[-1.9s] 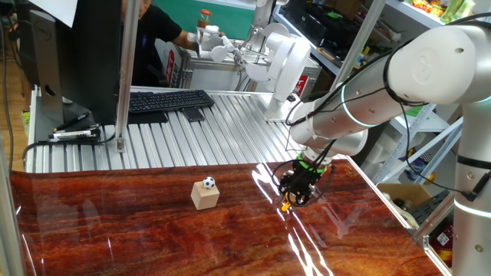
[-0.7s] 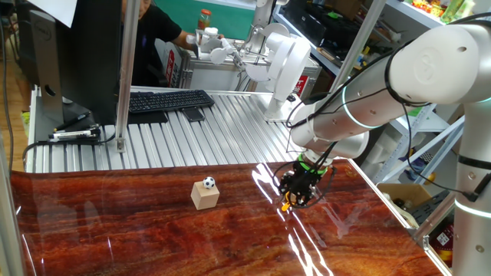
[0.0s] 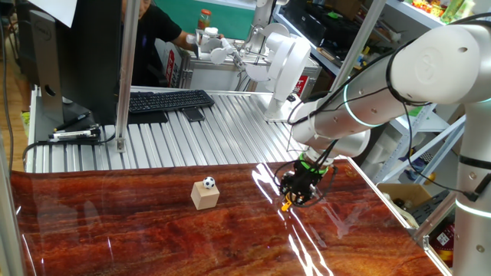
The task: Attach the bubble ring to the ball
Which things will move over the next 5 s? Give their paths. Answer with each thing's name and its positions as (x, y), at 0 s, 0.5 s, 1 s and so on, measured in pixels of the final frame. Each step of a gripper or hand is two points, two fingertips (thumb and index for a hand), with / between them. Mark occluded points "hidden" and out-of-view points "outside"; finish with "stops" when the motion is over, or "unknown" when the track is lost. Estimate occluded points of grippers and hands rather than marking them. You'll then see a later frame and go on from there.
yellow bubble ring: (292, 198) (292, 198) (292, 198) (292, 198) (292, 197) (292, 197) (292, 196) (294, 194) (294, 192) (289, 190) (283, 189)
human hand on the right: (203, 44)/(221, 37) (205, 39)/(223, 30) (207, 36)/(225, 26) (208, 35)/(226, 24) (209, 34)/(226, 23) (209, 34)/(227, 23) (210, 33)/(228, 20) (211, 32)/(228, 18) (210, 30)/(228, 17) (208, 27)/(224, 13) (205, 24)/(220, 10)
gripper: (281, 202)/(289, 208) (284, 205)/(287, 207) (284, 205)/(287, 207) (283, 205)/(286, 206) (283, 205)/(286, 207) (283, 205)/(286, 207) (285, 204)/(288, 206) (287, 202)/(290, 204) (288, 201)/(291, 202) (283, 198)/(287, 199) (277, 196)/(281, 198)

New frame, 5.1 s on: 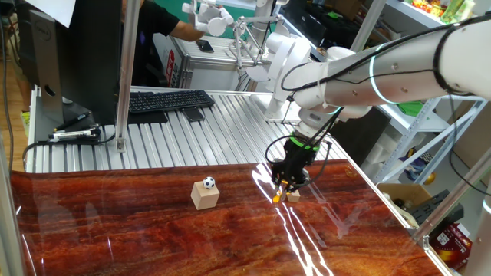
yellow bubble ring: (282, 189) (277, 189) (270, 192) (263, 195) stops
human hand on the right: (204, 24)/(219, 9) (202, 22)/(215, 8) (197, 22)/(211, 6) (194, 21)/(207, 7) (193, 21)/(207, 7) (191, 23)/(205, 8) (190, 24)/(203, 10) (189, 26)/(203, 12) (190, 29)/(204, 16) (196, 34)/(211, 23) (201, 36)/(220, 28)
gripper: (276, 196)/(279, 198) (269, 197)/(272, 199) (262, 200)/(266, 202) (256, 202)/(259, 204) stops

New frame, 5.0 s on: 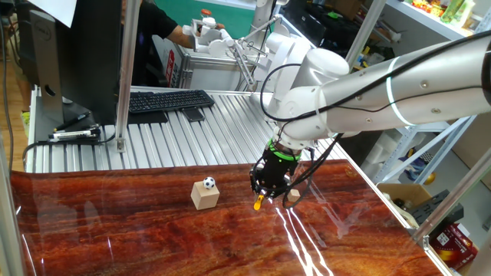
yellow bubble ring: (261, 195) (260, 195) (260, 195) (259, 194) (255, 192) (245, 187) (236, 184) (227, 182) (221, 182) (216, 181) (213, 180)
human hand on the right: (201, 36)/(220, 28) (203, 35)/(223, 28) (203, 35)/(223, 28) (202, 34)/(222, 27) (200, 33)/(220, 26) (196, 31)/(215, 23) (191, 31)/(210, 22) (187, 31)/(204, 20) stops
gripper: (255, 202)/(259, 203) (254, 201)/(258, 203) (255, 202)/(259, 203) (255, 202)/(258, 203) (250, 199)/(253, 200) (240, 194)/(244, 195) (229, 190)/(233, 191) (220, 187)/(224, 188) (215, 190)/(218, 191) (208, 189)/(211, 190) (207, 187)/(211, 189)

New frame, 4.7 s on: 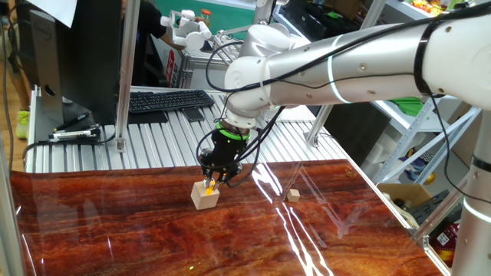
human hand on the right: (181, 30)/(199, 19) (185, 30)/(203, 19) (188, 29)/(207, 19) (193, 30)/(212, 20) (199, 32)/(219, 24) stops

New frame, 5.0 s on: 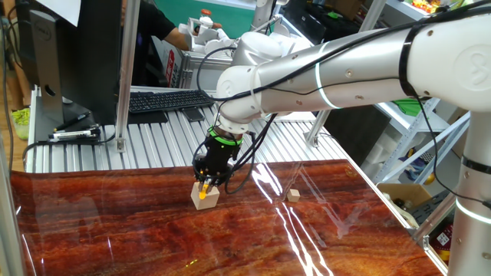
yellow bubble ring: (206, 184) (206, 184) (206, 184) (206, 184) (206, 184) (206, 185) (205, 186) (205, 186) (205, 186) (197, 182) (165, 172)

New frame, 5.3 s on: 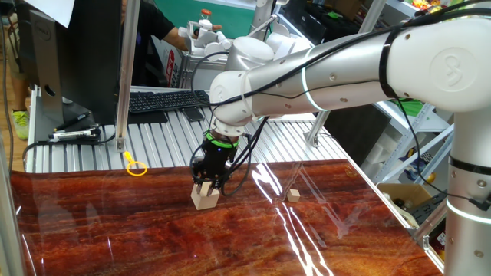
small soccer ball: hidden hidden (237, 176) (244, 179) stops
human hand on the left: outside outside (136, 73)/(134, 78) (161, 75)/(158, 82) (161, 81)/(158, 87) stops
gripper: (198, 193)/(204, 195) (198, 195)/(208, 198) (199, 199)/(212, 203) (199, 202)/(209, 205) (205, 203)/(211, 204) (212, 202)/(212, 202) (212, 196)/(212, 196) stops

